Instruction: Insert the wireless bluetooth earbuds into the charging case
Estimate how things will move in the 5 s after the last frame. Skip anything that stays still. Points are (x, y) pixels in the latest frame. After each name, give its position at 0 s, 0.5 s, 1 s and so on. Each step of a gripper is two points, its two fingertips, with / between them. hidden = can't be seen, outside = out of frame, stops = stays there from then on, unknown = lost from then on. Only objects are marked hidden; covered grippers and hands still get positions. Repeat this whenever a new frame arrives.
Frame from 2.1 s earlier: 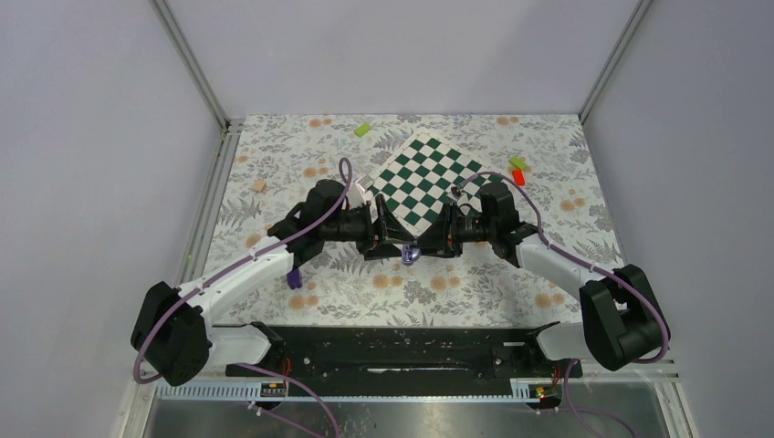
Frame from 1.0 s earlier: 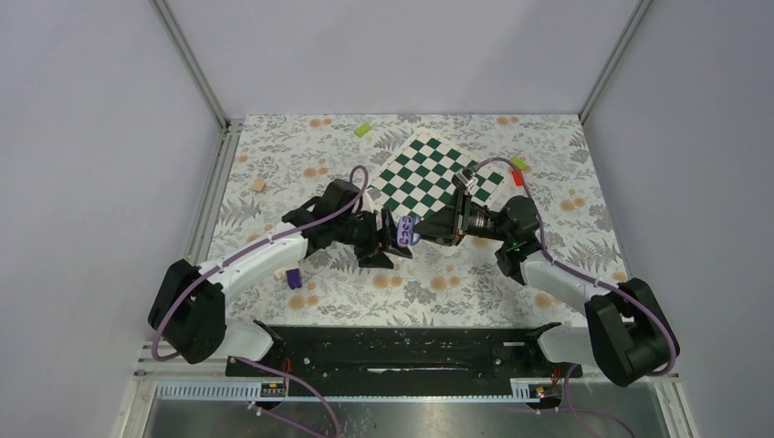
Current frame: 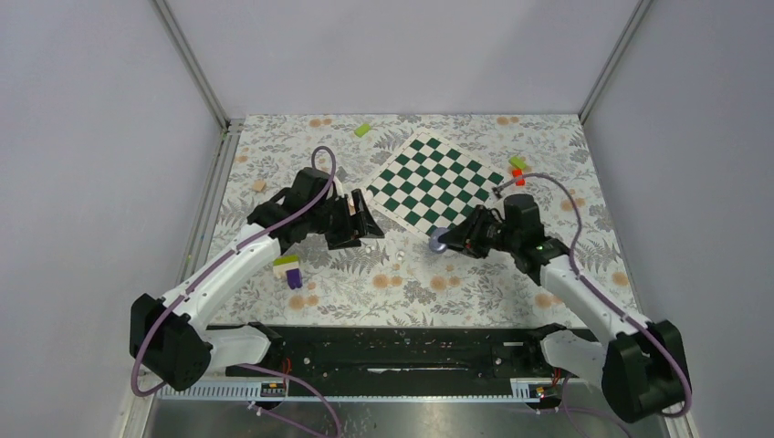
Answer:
purple charging case: (438, 241) (490, 258) (504, 262) (504, 263) (504, 263) (504, 263) hidden hidden hidden hidden hidden
robot's left gripper: (362, 243)/(383, 235) (356, 245)/(378, 237) (354, 245)/(377, 237) (338, 237)/(364, 229) (347, 190)/(368, 185) (336, 189)/(358, 185) (345, 197)/(365, 193) (351, 207)/(371, 202) (346, 200)/(370, 193) (341, 198)/(363, 191) (358, 196)/(378, 197)
robot's right gripper: (441, 239)/(445, 243) (493, 255)/(497, 261) (502, 250)/(520, 270) (504, 245)/(517, 256) (489, 255)/(501, 263) (487, 257)/(499, 265) (486, 259)/(498, 267) (486, 259)/(498, 268) (483, 261)/(496, 270) (463, 257)/(476, 264) (453, 256)/(467, 263)

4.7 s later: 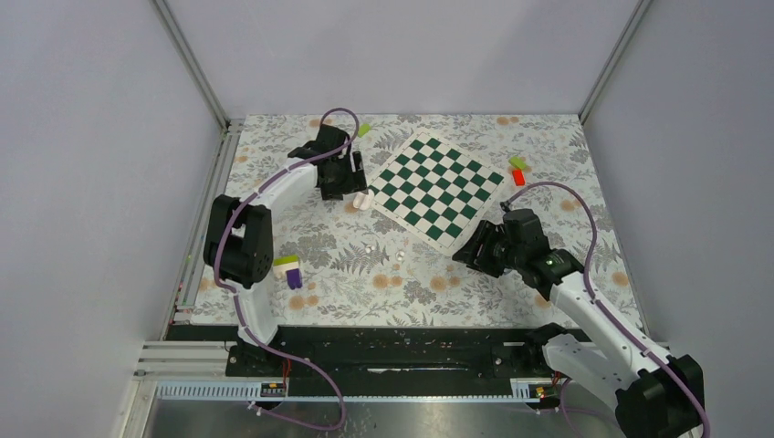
white charging case: (362, 200) (362, 200) (362, 200) (362, 200) (362, 200) hidden hidden hidden hidden hidden (428, 260)
robot's left gripper: (344, 198)/(367, 192) (359, 185)/(379, 188) (357, 194)/(374, 198) (359, 195)/(372, 198) (361, 197)/(372, 199) (361, 200)/(372, 202) (364, 206)/(372, 208) (389, 229)/(396, 231) (425, 253)/(434, 256) (429, 260)/(443, 264) (383, 220)/(400, 218)
robot's right gripper: (454, 256)/(467, 263) (455, 253)/(470, 261) (457, 254)/(472, 262) (456, 254)/(472, 262) (457, 256)/(472, 264) (457, 256)/(473, 264) (458, 256)/(473, 265) (463, 258)/(478, 266) (472, 272)/(487, 282) (472, 282)/(487, 292) (453, 274)/(468, 282)

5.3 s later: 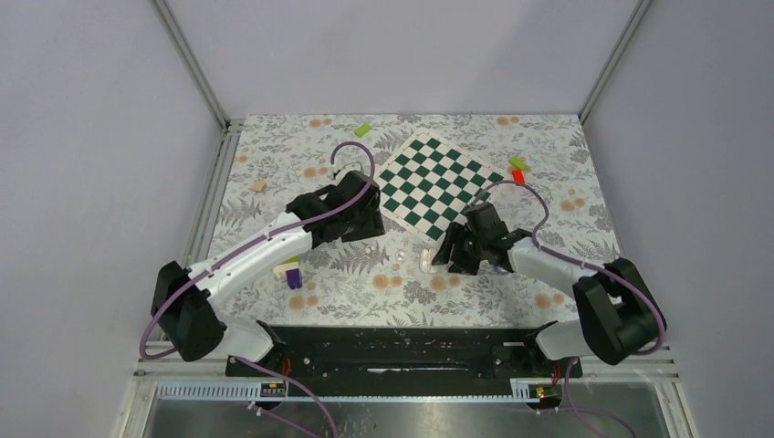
white charging case: (428, 260) (428, 260) (422, 252) (415, 244) (411, 243) (409, 242) (407, 243) (405, 244) (405, 245) (405, 246) (378, 238)
robot's left gripper: (364, 232)/(382, 229) (360, 237)/(378, 232) (373, 249)/(401, 244) (390, 251)/(404, 244) (404, 245)/(409, 239) (404, 247)/(408, 242) (405, 246)/(408, 241) (404, 247)/(407, 242) (403, 246)/(406, 241) (402, 246)/(404, 244) (380, 240)/(383, 237)
robot's right gripper: (433, 262)/(449, 269) (429, 258)/(439, 261) (425, 249)/(433, 251) (417, 243)/(422, 245) (413, 240)/(417, 242) (411, 242)/(415, 244) (409, 243)/(412, 246) (407, 242)/(409, 245) (407, 243)/(409, 246) (406, 242)/(409, 246) (411, 240)/(422, 247)

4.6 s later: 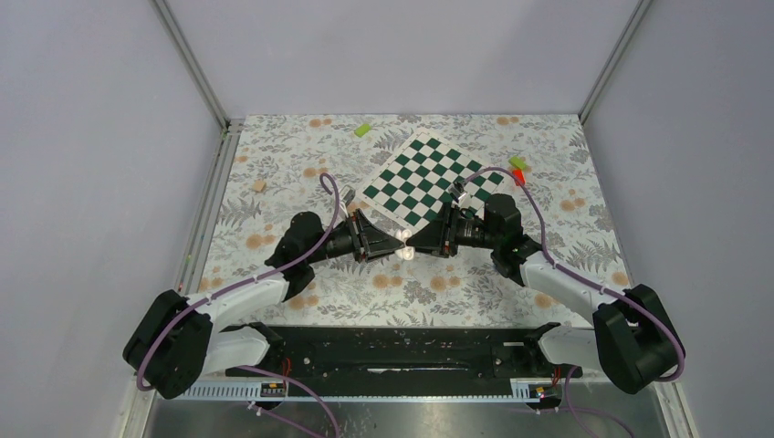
white charging case: (405, 246) (367, 235) (337, 248) (337, 249) (341, 252) (358, 263) (380, 271) (385, 269) stops
white earbud: (400, 255) (400, 255) (400, 255) (400, 255) (401, 257) (408, 261) (416, 255) (417, 258) (425, 250) (418, 254) (413, 262)
robot's left gripper: (402, 246)/(403, 243) (363, 236)/(367, 233) (331, 247)/(337, 243) (332, 249)/(337, 245) (336, 251)/(341, 248) (356, 265)/(361, 262) (377, 271)/(380, 270) (382, 269)/(384, 271) (382, 258)/(386, 258) (380, 261)/(384, 259) (385, 264)/(388, 263)
robot's right gripper: (406, 242)/(409, 246) (420, 239)/(432, 244) (406, 256)/(421, 257) (399, 252)/(408, 252) (401, 253)/(405, 254) (409, 258)/(412, 258) (419, 247)/(422, 246) (419, 252)/(421, 250) (427, 241)/(430, 241) (419, 248)/(422, 248) (409, 256)/(412, 254)

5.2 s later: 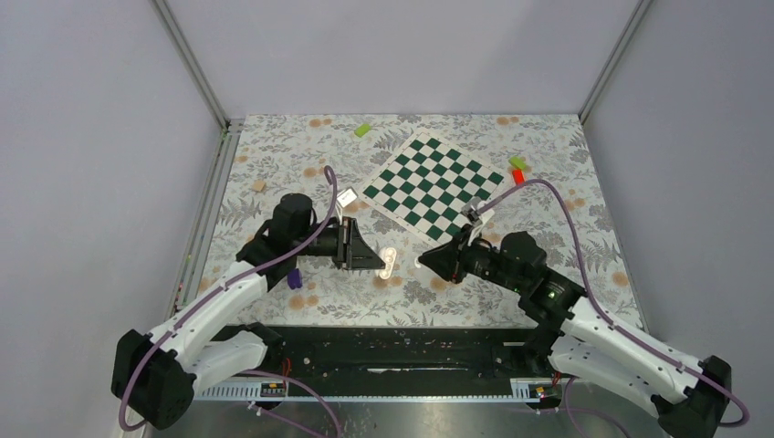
white earbud: (417, 264) (414, 267) (410, 270) (418, 272) (426, 273) (431, 279) (430, 289) stops
robot's left gripper: (382, 262)/(385, 263) (392, 263)/(395, 262) (397, 265)/(399, 262) (397, 267)/(400, 264) (398, 266)/(400, 263) (388, 260)/(392, 258) (383, 255)/(388, 253) (383, 256)/(388, 254) (385, 256)/(389, 254) (389, 253)/(393, 251) (390, 252)/(393, 250)
robot's right gripper: (419, 257)/(422, 254) (420, 261)/(422, 259) (413, 263)/(414, 260) (407, 270)/(408, 267) (407, 270)/(409, 267) (436, 280)/(439, 279) (431, 282)/(435, 282) (431, 281)/(442, 281) (420, 256)/(439, 256) (412, 253)/(426, 256) (411, 254)/(421, 258)

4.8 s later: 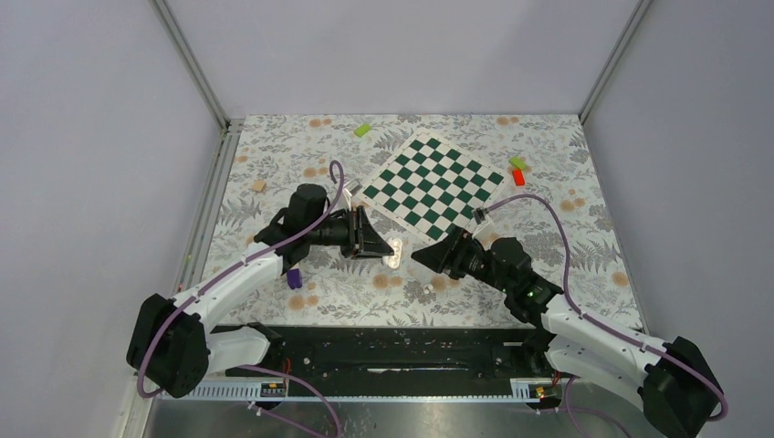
robot's right gripper: (412, 253)/(424, 257) (403, 254)/(412, 258) (396, 251)/(400, 254) (394, 248)/(396, 251) (396, 245)/(397, 248) (396, 244)/(397, 246) (396, 245)/(397, 247) (397, 248)/(398, 250) stops

